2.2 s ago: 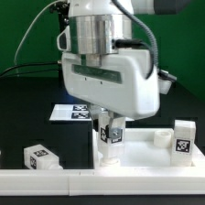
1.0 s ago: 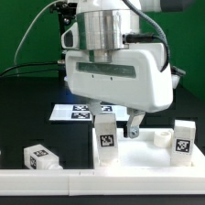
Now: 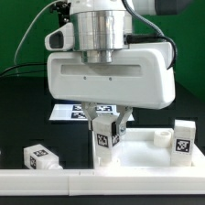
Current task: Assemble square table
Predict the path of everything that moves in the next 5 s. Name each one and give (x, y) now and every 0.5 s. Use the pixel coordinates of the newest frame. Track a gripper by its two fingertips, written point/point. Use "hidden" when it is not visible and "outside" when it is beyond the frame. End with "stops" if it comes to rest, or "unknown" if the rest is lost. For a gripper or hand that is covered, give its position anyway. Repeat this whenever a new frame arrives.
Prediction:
gripper: (100, 130)/(115, 133) (107, 128)/(108, 134) (108, 127)/(112, 135) (98, 126)/(127, 132) (85, 129)/(127, 129) (98, 129)/(114, 130) (106, 127)/(111, 132) (103, 127)/(107, 133) (90, 125)/(120, 130) (83, 127)/(125, 129) (87, 127)/(122, 129)

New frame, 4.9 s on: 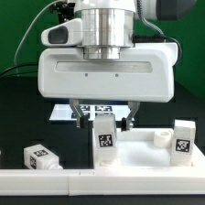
white table leg: (106, 141) (107, 141) (109, 141) (110, 141) (110, 142) (111, 142) stops
gripper: (86, 127)/(124, 129) (95, 128)/(114, 130) (106, 127)/(112, 131) (109, 127)/(110, 131) (102, 126)/(128, 133) (97, 128)/(139, 130) (107, 128)/(123, 130) (113, 126)/(117, 131) (113, 126)/(119, 131) (100, 124)/(133, 129) (92, 131)/(134, 131)

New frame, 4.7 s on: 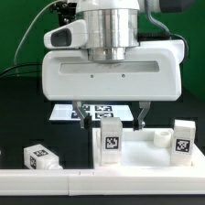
gripper: (93, 126)/(133, 128) (95, 131)/(131, 132) (106, 130)/(121, 133) (115, 130)/(115, 135) (112, 128)/(119, 137) (99, 129)/(128, 136) (93, 133)/(129, 137) (103, 134)/(119, 137) (111, 131)/(112, 137) (113, 132)/(110, 138) (107, 131)/(128, 142)

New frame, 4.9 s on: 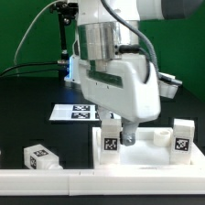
gripper: (109, 131)/(126, 142) (97, 132)/(132, 139) (95, 134)/(127, 137) (103, 134)/(117, 138) (111, 134)/(109, 140) (112, 134)/(107, 141) (125, 107)/(118, 117) (133, 105)/(129, 115) (145, 95)/(146, 105) (130, 110)/(130, 120) (136, 129)/(136, 142)

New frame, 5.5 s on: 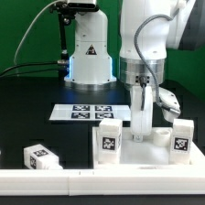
white table leg: (110, 144) (111, 139) (111, 135) (124, 129) (143, 122) (158, 107) (144, 98) (142, 100) (142, 103) (151, 108) (161, 113)
white table leg: (181, 144) (175, 136) (169, 128) (159, 117) (147, 105) (137, 92) hidden hidden (86, 94) (94, 101) (102, 109)
white square tabletop: (143, 153) (135, 147) (127, 141) (119, 135) (111, 129) (117, 119) (104, 116) (110, 120) (114, 126) (124, 134) (135, 142)
gripper: (139, 133)/(140, 139) (136, 133)/(137, 134) (114, 121)/(115, 122) (92, 119)/(94, 119) (78, 118)/(80, 119) (81, 119)/(83, 118) (85, 121)/(87, 120) (85, 124)/(86, 123) (102, 137)/(102, 135) (123, 148)/(122, 146) (126, 161)/(126, 159)

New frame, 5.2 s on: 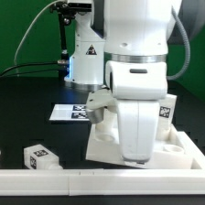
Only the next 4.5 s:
white table leg: (165, 115) (165, 117) (164, 120) (164, 122) stops
white table leg: (105, 111) (105, 115) (106, 118) (106, 121) stops
white square tabletop: (140, 145) (141, 148) (141, 151) (142, 154) stops
gripper: (127, 161)/(127, 159) (140, 168)/(140, 166) (140, 171)/(138, 164) (139, 178)/(135, 157) (136, 160)/(141, 144) (100, 146)/(114, 132) (81, 146)/(100, 131) (38, 147)/(67, 132) (21, 163)/(52, 147) (29, 162)/(46, 152)

